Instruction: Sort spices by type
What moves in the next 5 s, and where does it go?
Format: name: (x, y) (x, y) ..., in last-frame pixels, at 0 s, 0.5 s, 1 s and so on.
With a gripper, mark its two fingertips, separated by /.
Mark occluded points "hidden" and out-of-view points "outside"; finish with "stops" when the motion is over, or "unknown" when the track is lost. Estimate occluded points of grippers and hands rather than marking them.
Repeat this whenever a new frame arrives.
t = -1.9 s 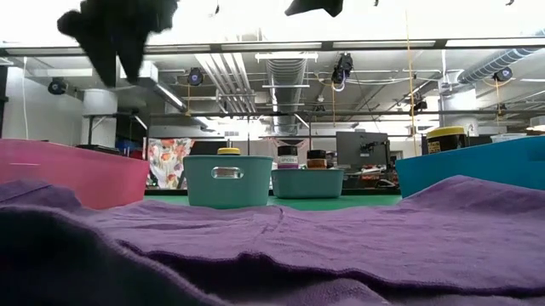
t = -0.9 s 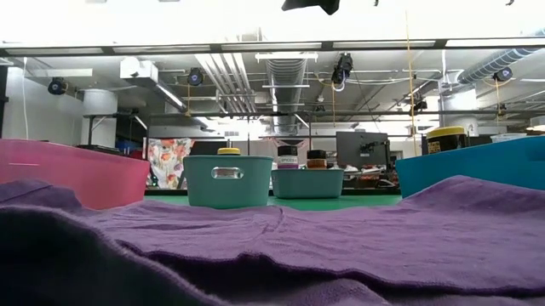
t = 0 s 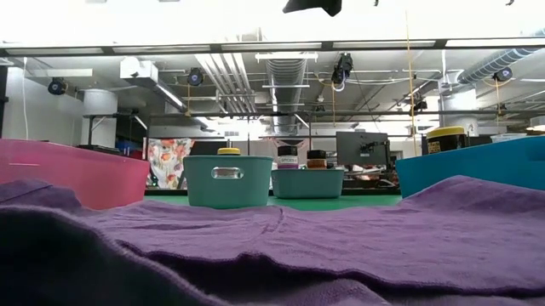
small clear spice jar: hidden hidden hidden hidden hidden (176, 79) (194, 113) (211, 148) (221, 173) (221, 181) hidden
robot's left gripper: outside outside outside outside outside (194, 89)/(188, 77) (225, 135)/(223, 127) (230, 160)/(229, 158) (225, 180)/(223, 179) (229, 182)/(226, 181) (243, 112)/(237, 105)
robot's right gripper: outside/(287, 10) outside/(287, 12) outside/(288, 13) outside/(289, 15) outside/(300, 16) outside/(337, 14) outside/(340, 7) outside/(341, 12) stops

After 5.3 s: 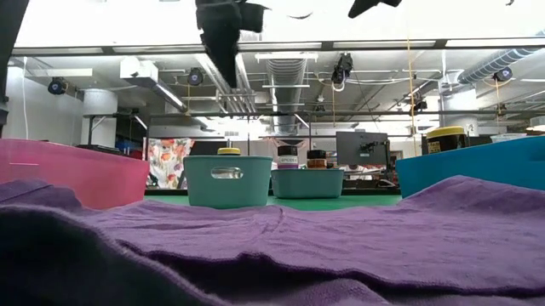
dark spice jar with yellow lid: (229, 173) (229, 173) (229, 173) (229, 173) (229, 173) (229, 173) (260, 103) (311, 39) (361, 6) hidden hidden
robot's left gripper: (235, 87)/(234, 82) (227, 109)/(232, 109) (232, 138)/(233, 137) (234, 145)/(236, 143) (234, 162)/(236, 161) (237, 162)/(240, 161) (258, 101)/(261, 94) (310, 25)/(315, 11) outside outside outside
robot's right gripper: (347, 2)/(352, 17) (362, 4)/(364, 18) (336, 13)/(344, 27) (333, 39)/(342, 51) (332, 40)/(342, 52) (332, 40)/(342, 52) (366, 30)/(372, 43) outside/(382, 4) outside outside outside/(382, 2)

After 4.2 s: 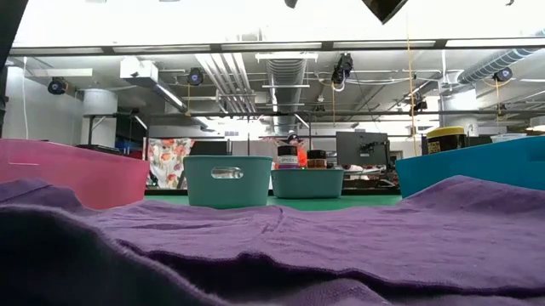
robot's right gripper: outside outside/(384, 6) outside outside outside outside outside outside outside outside outside

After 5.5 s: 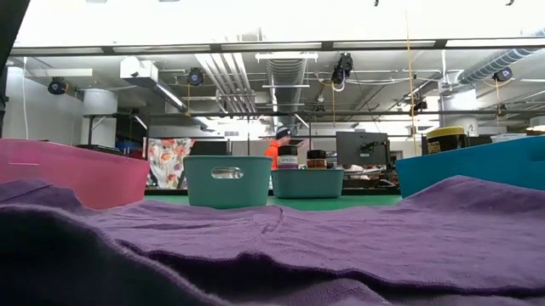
dark spice jar with yellow lid: hidden hidden hidden (407, 7) (457, 73) (472, 114) (475, 144) (480, 153) (485, 155) stops
robot's right gripper: outside outside outside outside (442, 41)/(453, 56) (467, 115)/(481, 122) (462, 130)/(469, 136) (470, 136)/(475, 141) (481, 141)/(486, 147) (487, 139)/(495, 144) (521, 121)/(519, 128)

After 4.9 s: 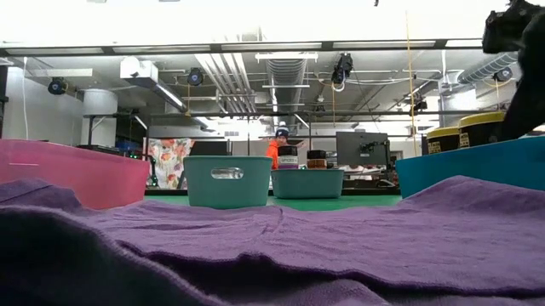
robot's left gripper: outside outside outside outside outside outside (133, 27)/(126, 7) (144, 86)/(140, 76) (145, 91)/(141, 83) stops
robot's right gripper: (505, 128)/(506, 135) (518, 6)/(507, 34) outside outside outside (388, 16)/(378, 33) (426, 46)/(413, 60) (419, 80)/(414, 89) (417, 80)/(414, 95) stops

